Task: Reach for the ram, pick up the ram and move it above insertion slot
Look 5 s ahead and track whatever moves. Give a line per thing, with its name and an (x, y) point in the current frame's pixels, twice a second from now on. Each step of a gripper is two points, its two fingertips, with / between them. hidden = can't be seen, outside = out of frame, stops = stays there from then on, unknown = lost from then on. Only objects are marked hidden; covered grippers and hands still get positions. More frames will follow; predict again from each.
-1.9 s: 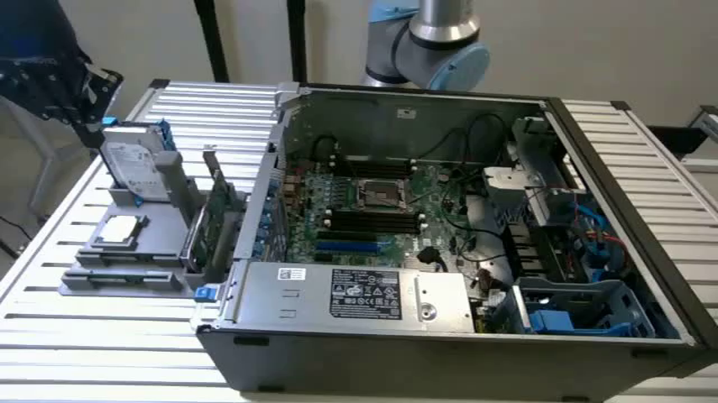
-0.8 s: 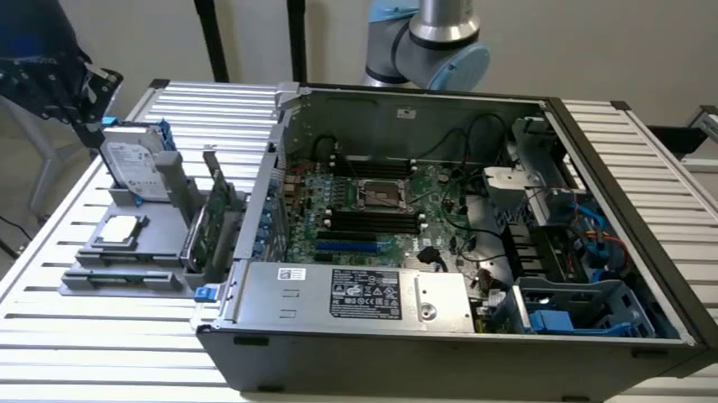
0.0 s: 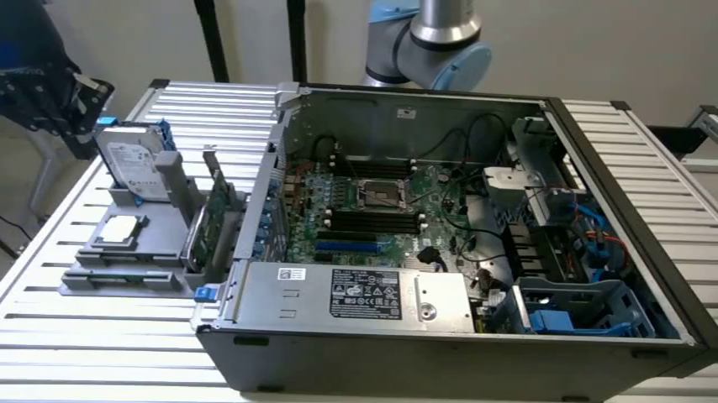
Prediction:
gripper: (91, 152)/(91, 152) (82, 165)/(81, 165) (75, 178)/(74, 178) (73, 190)/(72, 190) (75, 199)/(74, 199) (80, 206)/(79, 206) (84, 215)/(83, 215) stops

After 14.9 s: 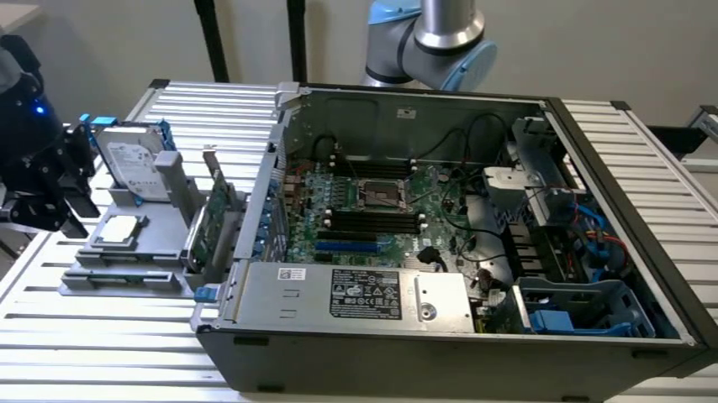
gripper: (92, 218)/(81, 238) (95, 224)/(85, 243) (96, 230)/(87, 249) (99, 235)/(91, 254) (103, 239)/(94, 258) (106, 244)/(98, 263) (109, 248)/(101, 267) (112, 253)/(104, 271) (114, 257)/(107, 275) (117, 261)/(110, 279) (120, 265)/(113, 283)

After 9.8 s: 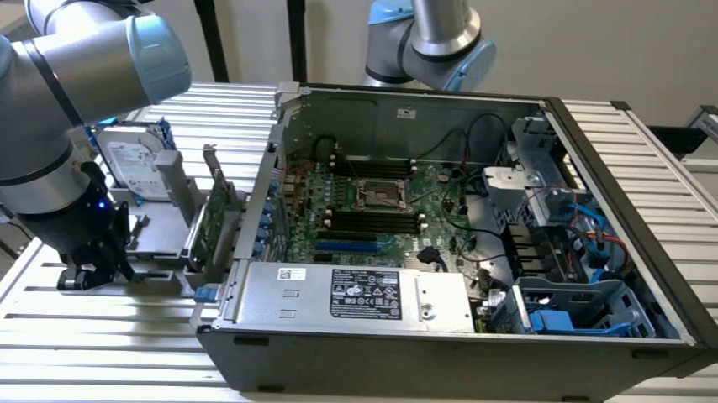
green RAM stick: (119, 278) (118, 277) (116, 274) (113, 269) (109, 263) (102, 253) (104, 241) (110, 229) (116, 216) (124, 204) (138, 192)
gripper: (125, 280)/(124, 283) (125, 280)/(124, 283) (124, 278)/(123, 281) (121, 274)/(120, 277) (116, 267)/(115, 269) (109, 257)/(108, 259) (106, 246)/(105, 248) (111, 234)/(110, 237) (121, 221)/(120, 224) (132, 207)/(131, 210) (144, 192)/(143, 195)

